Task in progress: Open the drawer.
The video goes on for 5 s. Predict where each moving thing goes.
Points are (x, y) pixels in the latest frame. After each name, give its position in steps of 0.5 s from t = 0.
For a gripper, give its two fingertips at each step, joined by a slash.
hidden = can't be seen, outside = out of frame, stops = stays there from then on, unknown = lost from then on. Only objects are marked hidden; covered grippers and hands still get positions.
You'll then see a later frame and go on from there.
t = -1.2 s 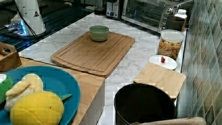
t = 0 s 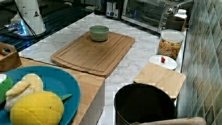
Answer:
black robot gripper: outside outside (76, 38)/(91, 32) (70, 47)/(86, 40) (65, 56)/(80, 48) (63, 61)/(79, 54) (61, 67)/(78, 59) (59, 72)/(77, 65) (58, 75)/(75, 70) (53, 72)/(72, 68) (48, 69)/(69, 66)

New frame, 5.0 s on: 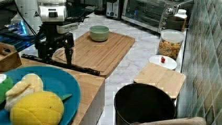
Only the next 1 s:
wooden drawer with black handle: (49, 90) (58, 78) (67, 65)
black robot gripper: (48, 69)/(69, 66) (63, 58)/(81, 56) (77, 47)/(92, 46)

